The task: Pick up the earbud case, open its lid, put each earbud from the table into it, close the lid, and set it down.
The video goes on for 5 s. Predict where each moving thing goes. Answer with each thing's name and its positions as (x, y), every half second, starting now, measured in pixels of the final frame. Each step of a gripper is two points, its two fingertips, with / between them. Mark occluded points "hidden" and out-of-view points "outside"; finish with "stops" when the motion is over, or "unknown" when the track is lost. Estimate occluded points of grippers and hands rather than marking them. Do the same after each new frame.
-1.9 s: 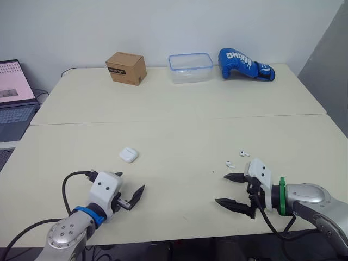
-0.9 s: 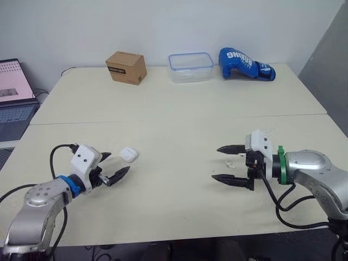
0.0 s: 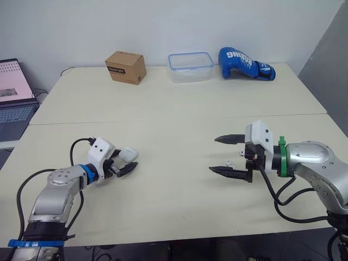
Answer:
white earbud case: (129, 154) (129, 155) (139, 140) (159, 128) (187, 125) (200, 125) (200, 125) (200, 124) (201, 123) (200, 130) (198, 141)
left gripper: (122, 151)/(138, 162) (125, 152)/(136, 161) (134, 135)/(146, 147) (155, 121)/(165, 137) (186, 114)/(190, 136) (201, 113)/(203, 137) (201, 113)/(203, 137) (201, 112)/(201, 137) (201, 111)/(201, 137) (196, 116)/(196, 141) (185, 124)/(187, 148)
right gripper: (214, 140)/(209, 168) (214, 140)/(208, 169) (218, 136)/(211, 162) (216, 135)/(210, 155) (204, 134)/(199, 141) (194, 129)/(190, 129) (195, 129)/(191, 129) (195, 132)/(191, 133) (196, 133)/(193, 135) (198, 137)/(195, 140) (198, 144)/(196, 151)

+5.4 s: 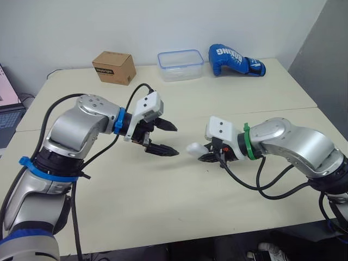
white earbud case: (197, 150) (192, 148) (188, 146) (187, 145) (187, 144) (176, 138) (177, 136) (180, 136) (182, 137) (184, 143) (181, 135)
left gripper: (177, 130)/(179, 153) (181, 135)/(182, 153) (184, 140)/(185, 153) (185, 139)/(187, 152) (185, 139)/(188, 150) (175, 135)/(178, 144) (177, 134)/(180, 142) (180, 134)/(183, 143) (182, 136)/(185, 145) (183, 143)/(186, 151) (181, 135)/(184, 144)
right gripper: (199, 149)/(197, 159) (195, 146)/(194, 155) (192, 144)/(191, 153) (191, 143)/(189, 153) (191, 141)/(189, 152) (198, 138)/(195, 153) (196, 130)/(191, 145) (191, 128)/(186, 143) (188, 129)/(183, 143) (188, 126)/(183, 139) (198, 123)/(194, 137)

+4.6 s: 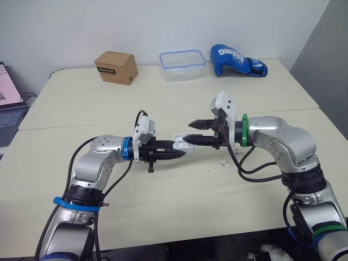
white earbud case: (184, 144) (182, 133) (184, 126) (184, 127) (184, 128) (184, 130) stops
white earbud: (225, 163) (225, 163) (225, 163) (225, 163) (225, 163) (226, 163) (233, 167) (243, 172) (245, 174) (245, 175) hidden
left gripper: (183, 144)/(186, 153) (181, 134)/(184, 142) (183, 127)/(186, 135) (183, 128)/(186, 136) (183, 129)/(186, 137) (183, 130)/(186, 139) stops
right gripper: (188, 125)/(183, 138) (203, 127)/(199, 141) (223, 145)/(219, 158) (225, 155)/(222, 167) (224, 157)/(222, 166) (223, 159)/(222, 165) (230, 164)/(230, 170) (239, 170)/(240, 176) (242, 171)/(247, 183) stops

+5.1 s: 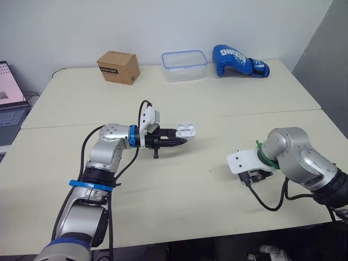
white earbud case: (185, 132) (185, 133) (185, 133) (185, 134) (185, 134) (186, 132) (185, 131) (185, 127) (185, 121) (187, 119) (188, 118)
white earbud: hidden hidden hidden hidden hidden (213, 155) (190, 125) hidden hidden (182, 116) (183, 118)
left gripper: (184, 133)/(188, 141) (184, 134)/(187, 142) (184, 134)/(187, 142) (184, 134)/(188, 142) (184, 135)/(187, 143) (185, 133)/(188, 141) (184, 132)/(188, 140) (185, 128)/(188, 135) (185, 123)/(188, 130) (186, 121)/(189, 128) (186, 120)/(190, 128)
right gripper: (243, 170)/(249, 183) (242, 171)/(247, 183) (243, 172)/(246, 181) (243, 173)/(245, 178) (245, 172)/(247, 177) (212, 152)/(210, 158) (191, 120)/(187, 124) (185, 114)/(181, 117) (182, 112)/(177, 115) (183, 112)/(178, 115) (185, 112)/(175, 116)

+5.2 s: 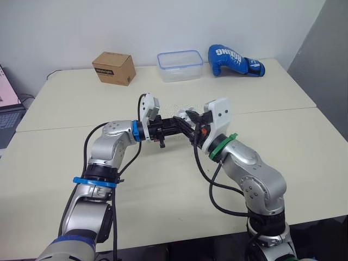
white earbud case: (188, 118) (187, 119) (185, 125) (184, 130) (184, 131) (184, 132) (184, 132) (183, 133) (185, 135) stops
white earbud: (183, 119) (183, 119) (180, 126) (180, 131) (180, 132) (180, 133) (179, 133) (179, 134) (180, 136) stops
white earbud: hidden hidden (237, 151) (238, 151) (237, 151) (236, 151) (236, 151) (241, 154) (247, 161) (250, 165) hidden
left gripper: (186, 120)/(190, 128) (186, 120)/(190, 128) (184, 126)/(188, 135) (184, 132)/(188, 140) (184, 132)/(187, 141) (183, 133)/(187, 141) (183, 133)/(187, 142) (183, 134)/(186, 143) (184, 136)/(187, 145) stops
right gripper: (185, 111)/(173, 116) (193, 116)/(183, 127) (231, 137)/(228, 149) (238, 144)/(236, 155) (238, 145)/(236, 155) (237, 145)/(236, 156) (235, 147)/(234, 155) (240, 152)/(240, 158) (245, 158)/(246, 165) (247, 160)/(250, 169) (249, 160)/(254, 171)

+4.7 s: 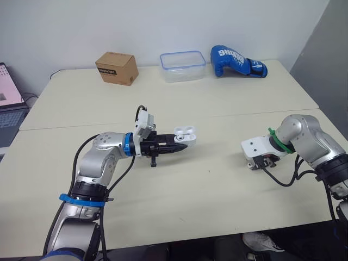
white earbud: (251, 165) hidden hidden hidden hidden hidden hidden (235, 157) (222, 139) (209, 121) (195, 123)
right gripper: (247, 159)/(252, 170) (250, 161)/(255, 172) (249, 161)/(254, 172) (248, 161)/(253, 172) (247, 161)/(252, 171) (248, 163)/(251, 169) (249, 164)/(251, 169) (236, 156)/(236, 162) (221, 136)/(218, 141) (209, 117)/(204, 122) (196, 119)/(191, 125)

